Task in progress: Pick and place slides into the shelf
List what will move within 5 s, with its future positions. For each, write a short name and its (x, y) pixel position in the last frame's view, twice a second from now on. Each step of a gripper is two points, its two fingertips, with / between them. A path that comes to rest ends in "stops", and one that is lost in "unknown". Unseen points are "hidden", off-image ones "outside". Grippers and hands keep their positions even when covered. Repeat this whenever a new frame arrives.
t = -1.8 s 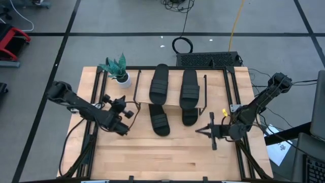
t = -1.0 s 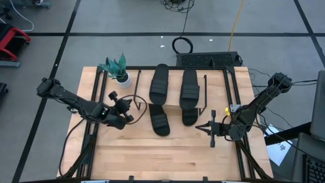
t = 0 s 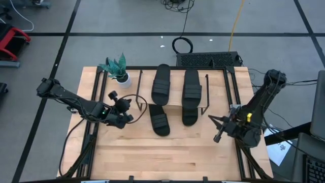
robot's left gripper: (132, 100)/(132, 100) (132, 99)/(132, 99) (136, 99)/(136, 99) (136, 96)/(136, 96) (141, 103)/(141, 103) (140, 107)/(140, 107) (136, 103)/(136, 103) (139, 114)/(139, 114) (151, 133)/(151, 134) (157, 124)/(158, 132) (159, 121)/(159, 131)
robot's right gripper: (208, 116)/(208, 116) (205, 125)/(205, 125) (203, 122)/(203, 122) (201, 114)/(201, 114) (201, 112)/(201, 112) (200, 116)/(200, 116) (212, 112)/(212, 112) (208, 116)/(208, 116) (202, 120)/(202, 120) stops

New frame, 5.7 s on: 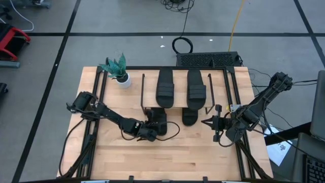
black slide sandal: (158, 117) (161, 115) (163, 114) (164, 114) (165, 115) (165, 115) (165, 115) (165, 114) (165, 114) (165, 110) (166, 109)
robot's left gripper: (160, 115)/(161, 124) (161, 119)/(161, 119) (163, 113)/(163, 114) (165, 119)/(166, 124) (166, 118)/(166, 128) (166, 138)/(164, 143) (164, 139)/(164, 139) (166, 134)/(166, 134) (164, 136)/(164, 136) (165, 131)/(165, 131) (164, 135)/(164, 135)

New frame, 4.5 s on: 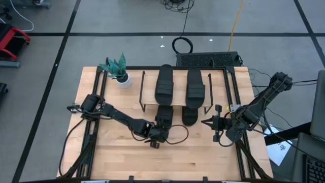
robot's left gripper: (165, 131)/(165, 131) (164, 135)/(164, 135) (139, 97)/(139, 97) (133, 92)/(133, 92) (139, 94)/(139, 94) (142, 96)/(142, 96) (143, 100)/(143, 100) (144, 104)/(144, 104) (139, 102)/(139, 102) (138, 104)/(138, 104) (143, 98)/(143, 98)
robot's right gripper: (201, 121)/(201, 121) (201, 123)/(201, 123) (205, 119)/(205, 119) (210, 114)/(210, 114) (211, 110)/(211, 110) (211, 109)/(211, 109) (210, 108)/(210, 108) (210, 108)/(210, 108) (208, 113)/(208, 113) (205, 115)/(205, 115) (206, 110)/(206, 110)

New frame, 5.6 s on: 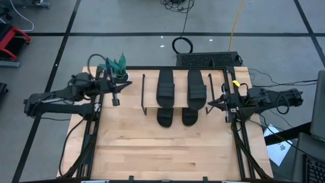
robot's left gripper: (132, 82)/(132, 82) (125, 89)/(125, 89) (121, 93)/(121, 93) (124, 100)/(124, 100) (127, 104)/(127, 104) (128, 106)/(128, 106) stops
robot's right gripper: (208, 103)/(208, 103) (214, 104)/(214, 104) (216, 103)/(216, 103) (210, 110)/(210, 110) (206, 114)/(206, 114) (206, 118)/(206, 118) (207, 121)/(207, 121) (208, 125)/(208, 125) (209, 129)/(209, 129) (206, 122)/(206, 122) (204, 122)/(204, 122)

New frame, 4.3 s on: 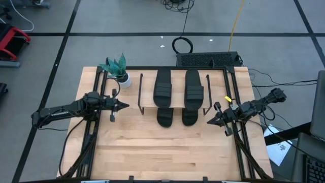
robot's right gripper: (207, 123)/(207, 123) (204, 122)/(204, 122) (203, 120)/(203, 120) (202, 119)/(202, 119) (201, 114)/(201, 114) (201, 108)/(201, 108) (202, 117)/(202, 117) (202, 120)/(202, 120) stops

